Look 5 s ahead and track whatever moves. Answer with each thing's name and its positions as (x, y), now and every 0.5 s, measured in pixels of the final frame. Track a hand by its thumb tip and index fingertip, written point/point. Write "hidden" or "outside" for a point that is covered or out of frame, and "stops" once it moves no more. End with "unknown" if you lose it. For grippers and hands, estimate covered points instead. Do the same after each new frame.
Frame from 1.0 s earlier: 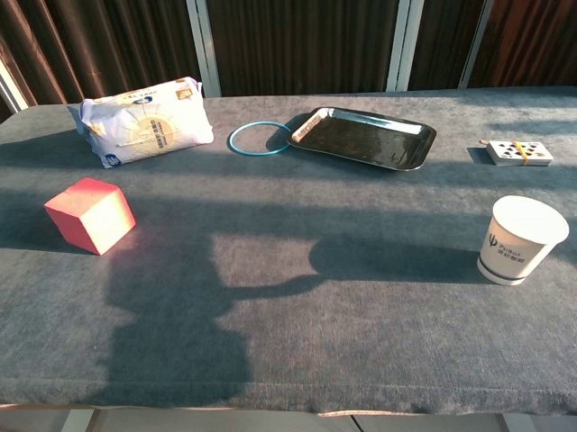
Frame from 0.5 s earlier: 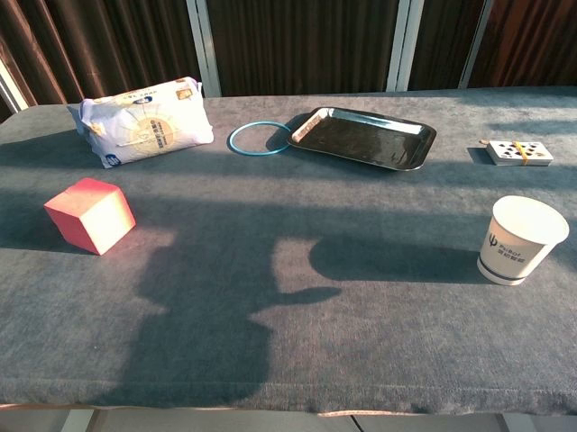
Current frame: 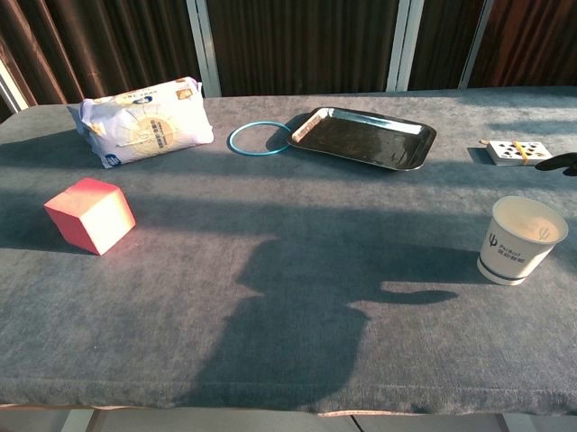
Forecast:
white paper cup: (518, 240) (517, 238) (516, 220) (525, 187) (501, 195) (473, 206) (473, 207) (470, 203) (477, 170) (463, 162) (457, 188)
five-fingered robot hand: (575, 261)/(537, 166) (531, 269)/(493, 191) (511, 251)/(496, 186) (530, 218)/(504, 162) (531, 219)/(479, 161) (515, 229)/(454, 159) (507, 225)/(466, 174) (499, 217)/(475, 181) (507, 179)/(481, 142) (486, 154)/(445, 145) (478, 183)/(437, 178)

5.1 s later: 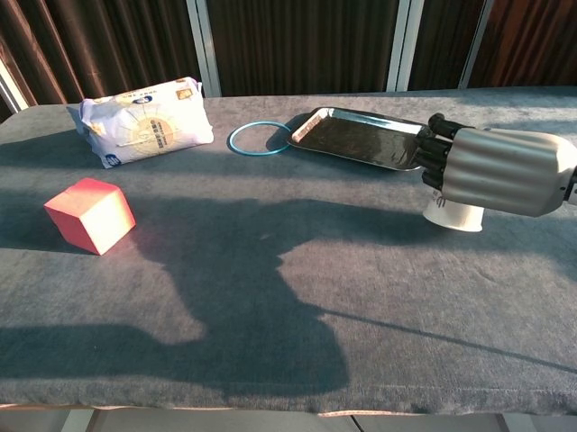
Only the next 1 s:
white paper cup: (456, 193) (443, 212) (443, 212)
five-fingered robot hand: (477, 189)/(435, 185) (491, 177)/(404, 150) outside

